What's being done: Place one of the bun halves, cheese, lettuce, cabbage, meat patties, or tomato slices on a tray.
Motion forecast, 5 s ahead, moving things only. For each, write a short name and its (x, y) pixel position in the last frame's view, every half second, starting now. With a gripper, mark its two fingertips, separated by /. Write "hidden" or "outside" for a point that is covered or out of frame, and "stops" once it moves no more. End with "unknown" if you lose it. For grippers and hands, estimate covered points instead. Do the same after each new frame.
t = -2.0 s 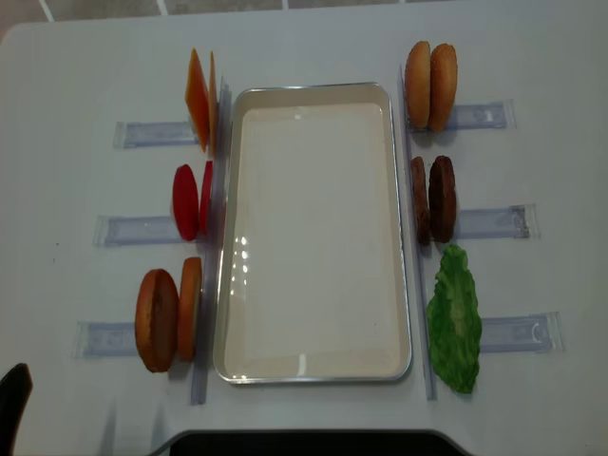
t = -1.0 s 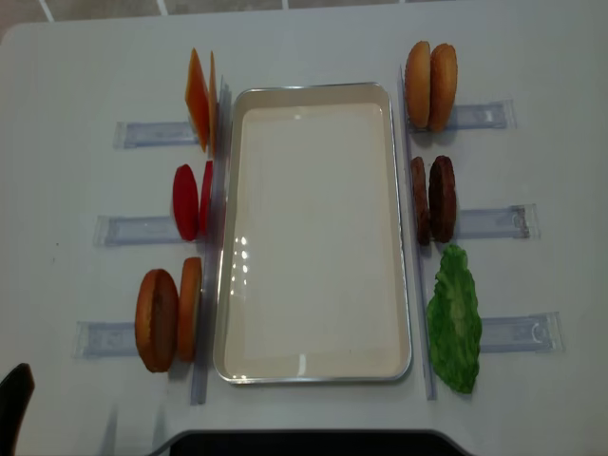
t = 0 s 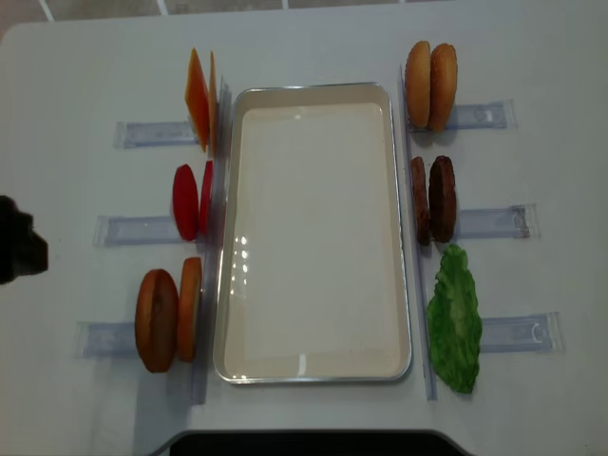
bottom bun half: (190, 310) (190, 310) (190, 310) (190, 310) (190, 310) (190, 310) (190, 310) (190, 310) (188, 311) (185, 311) (212, 266)
black gripper: (46, 258)/(40, 266) (78, 264)/(73, 271) (141, 262)/(133, 269) (197, 295)/(184, 300) (199, 287)/(181, 291) (206, 293)/(181, 294) (210, 299)/(179, 297) (207, 302)/(176, 299) (202, 305)/(176, 301) (195, 304)/(177, 302) (218, 260)/(199, 258)

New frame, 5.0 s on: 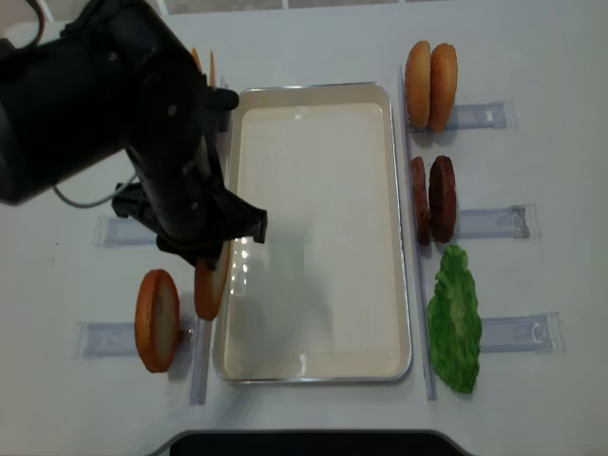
bottom bun half: (212, 266) (228, 242) (240, 265) (264, 235) (285, 236) (305, 249) (308, 255) (304, 254) (306, 249) (312, 257) (313, 265)
black gripper: (218, 260)/(199, 258) (225, 242)/(207, 239) (231, 265)/(215, 271) (252, 236)/(240, 245) (272, 235)/(262, 245) (293, 248)/(282, 258) (296, 253)/(286, 263) (292, 253)/(283, 262) (294, 248)/(285, 257) (300, 255)/(291, 264) (306, 258)/(291, 273)

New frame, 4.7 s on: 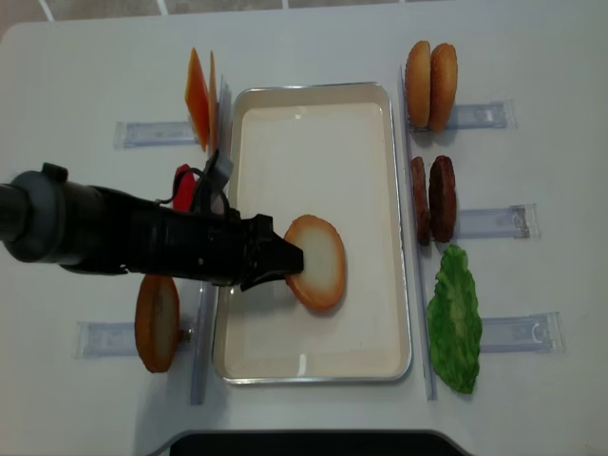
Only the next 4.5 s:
bottom bun half: (314, 263) (312, 266) (311, 267) (310, 268) (307, 272) stops
black gripper: (303, 260)/(294, 269) (307, 257)/(289, 275) (308, 254)/(286, 276) (305, 254)/(285, 277) (300, 255)/(280, 277) (265, 250)/(240, 265) (206, 241)/(172, 245) (145, 228)/(102, 224) (73, 207)/(32, 208) (28, 287)/(1, 296)

